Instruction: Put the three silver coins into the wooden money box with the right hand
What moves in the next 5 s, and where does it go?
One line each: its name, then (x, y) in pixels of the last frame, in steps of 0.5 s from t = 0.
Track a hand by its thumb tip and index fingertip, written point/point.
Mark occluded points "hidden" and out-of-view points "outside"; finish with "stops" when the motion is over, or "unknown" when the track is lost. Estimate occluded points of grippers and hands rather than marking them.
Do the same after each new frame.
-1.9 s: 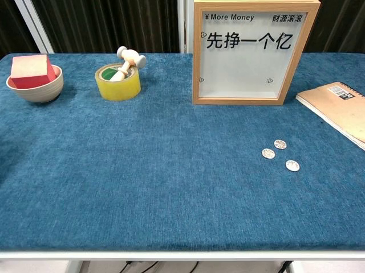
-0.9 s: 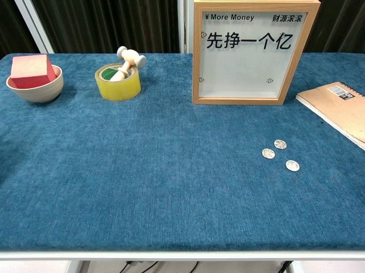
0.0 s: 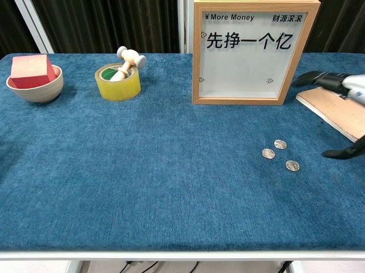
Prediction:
black and silver robot hand: (323, 154)/(292, 85) (302, 157)/(279, 121) (293, 163)/(275, 136) (288, 161)/(272, 143) (285, 161)/(268, 148) (282, 161)/(267, 150) (280, 160)/(266, 151) (276, 158)/(268, 152) (274, 156)/(270, 152) (273, 155)/(267, 149) (274, 153)/(271, 149)

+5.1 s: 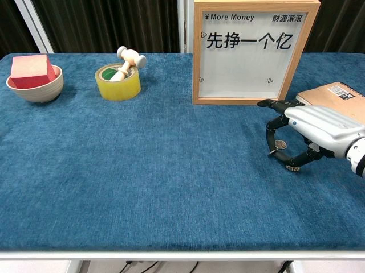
silver coin: (273, 151) (296, 105) hidden hidden hidden hidden hidden hidden (240, 94) stops
black and silver robot hand: (274, 153)/(273, 150) (298, 107)/(295, 102) outside outside outside outside (270, 0)/(270, 0) (269, 0)/(269, 0) outside (356, 64)/(355, 21) (349, 159)/(323, 114)

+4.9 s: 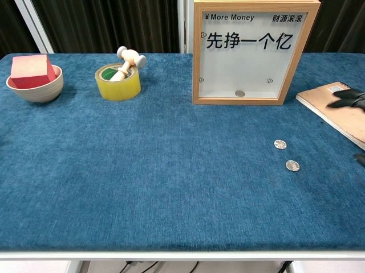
silver coin: (293, 165) (293, 165) (293, 165) (293, 165) (293, 165) (294, 165) (307, 172) (307, 170) (306, 169) (306, 165) hidden
black and silver robot hand: (355, 156)/(328, 106) (328, 171)/(304, 148) (319, 177)/(298, 155) (312, 179)/(293, 159) (306, 178)/(289, 161) (305, 178)/(290, 163) (307, 174)/(302, 171) (308, 171)/(301, 167) (307, 169)/(302, 165) (309, 165)/(305, 163) outside

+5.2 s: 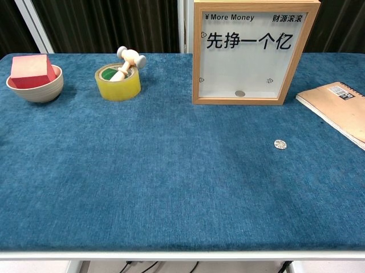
black and silver robot hand: outside outside outside outside outside (272, 0)/(272, 0) (271, 0)/(271, 0) (270, 0)/(271, 0) outside (331, 37)/(320, 14) (320, 131)/(292, 86)

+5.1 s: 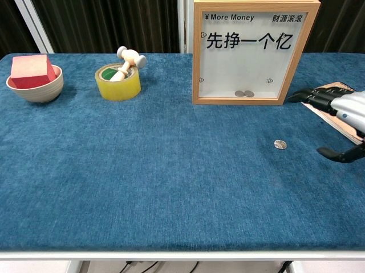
black and silver robot hand: (318, 150)/(286, 100) (307, 157)/(285, 109) (300, 156)/(282, 123) (294, 157)/(279, 133) (290, 154)/(278, 138) (289, 153)/(278, 141) (288, 152)/(280, 143) (287, 151)/(282, 145) (286, 150)/(280, 142) (284, 148)/(280, 142) (283, 143)/(281, 139)

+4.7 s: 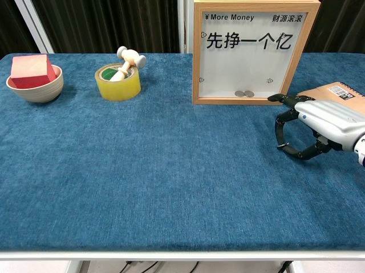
silver coin: (249, 94) (249, 94) (249, 94) (249, 94) (249, 94) (249, 94) (249, 94) (249, 94) (249, 94) (254, 90) (260, 92)
silver coin: (283, 145) (297, 118) (342, 51) hidden hidden hidden hidden hidden hidden (257, 75) (256, 86)
black and silver robot hand: (283, 147)/(281, 143) (298, 120)/(295, 116) (344, 53)/(340, 49) outside outside outside (275, 0)/(274, 0) (276, 0)/(275, 0) (275, 0)/(274, 0) (273, 1)/(272, 0) outside

